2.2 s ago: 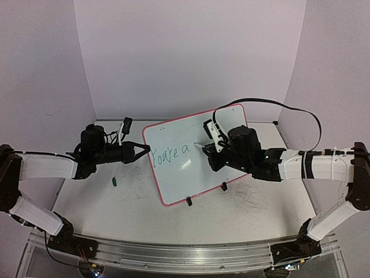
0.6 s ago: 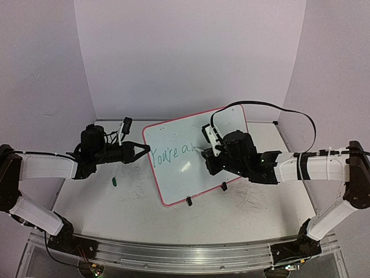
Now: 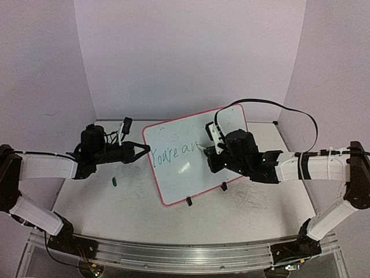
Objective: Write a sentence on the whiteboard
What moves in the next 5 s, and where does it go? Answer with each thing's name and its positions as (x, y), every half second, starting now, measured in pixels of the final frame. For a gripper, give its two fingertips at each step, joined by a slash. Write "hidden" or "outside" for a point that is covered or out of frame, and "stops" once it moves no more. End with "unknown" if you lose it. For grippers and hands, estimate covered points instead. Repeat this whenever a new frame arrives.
white marker pen: (206, 149) (208, 152) (210, 147) (211, 145) (211, 145) (210, 144) (212, 144) (212, 145) (211, 148) stops
robot's right gripper: (206, 151)/(207, 150) (207, 153)/(208, 152) (209, 148)/(210, 147) (210, 147)/(211, 147) (211, 146)/(213, 145) (209, 144)/(211, 144) (211, 145)/(213, 144) (211, 146)/(212, 145) (210, 148)/(212, 148) stops

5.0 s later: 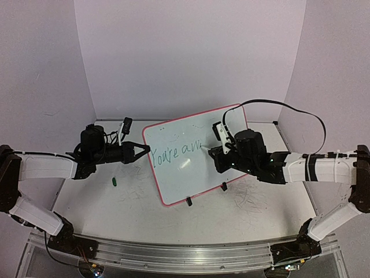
white marker pen: (212, 151) (212, 144) (213, 146) (213, 147) (214, 150) (215, 150) (214, 146) stops
robot's right gripper: (210, 151)/(212, 151) (212, 146)/(213, 145) (211, 146)/(212, 145) (212, 147)/(213, 147) (213, 152)/(215, 151) (213, 150)/(214, 150) (214, 147)/(215, 146) (215, 150)/(217, 150) (217, 148)/(218, 147) (216, 146)/(218, 146) (215, 145)/(217, 145)

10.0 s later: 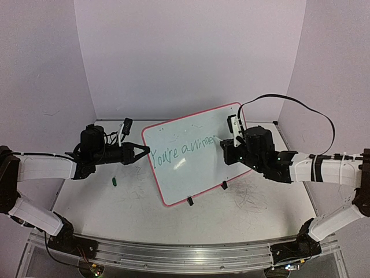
white marker pen: (223, 141) (222, 141) (222, 142) (223, 147) (223, 142) (226, 138) (229, 137) (231, 138) (230, 140) (228, 139) (229, 144)
robot's right gripper: (222, 143)/(223, 142) (221, 141)/(222, 141) (221, 144)/(222, 143) (223, 149)/(224, 148) (221, 143)/(222, 143) (229, 133)/(231, 133) (228, 138)/(230, 138) (232, 138)/(233, 138) (229, 141)/(230, 140) stops

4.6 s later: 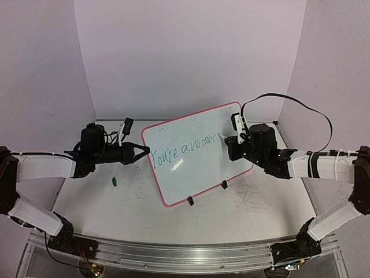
robot's right gripper: (227, 140)/(228, 139) (228, 144)/(229, 143) (228, 144)/(229, 144) (228, 140)/(230, 140) (230, 144)/(231, 144) (231, 140)/(233, 140) (230, 139)/(231, 139) (231, 142)/(232, 142) (233, 140)/(234, 140) (229, 139)/(230, 139) (236, 137)/(238, 137)

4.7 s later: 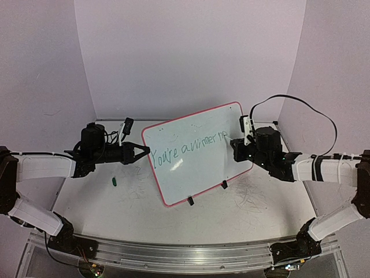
white marker pen: (233, 141) (234, 139) (235, 138) (237, 140) (236, 136) (237, 139) (236, 134) (240, 134) (249, 129) (258, 124) (251, 133)
robot's left gripper: (148, 150)/(148, 150) (148, 150)/(148, 150) (148, 150)/(148, 150) (148, 150)/(148, 150) (148, 150)/(149, 151) (148, 150)/(148, 150) (148, 151)/(149, 151) (148, 151)/(148, 151) (148, 151)/(148, 151) (141, 147)/(148, 148) (111, 150)/(124, 146)
robot's right gripper: (232, 142)/(234, 141) (235, 138)/(237, 138) (235, 138)/(236, 138) (236, 142)/(238, 142) (235, 135)/(236, 135) (238, 142)/(239, 141) (235, 134)/(237, 134) (239, 135)/(241, 135) (239, 139)/(240, 139) (255, 125)/(257, 125) (250, 135)/(251, 135)

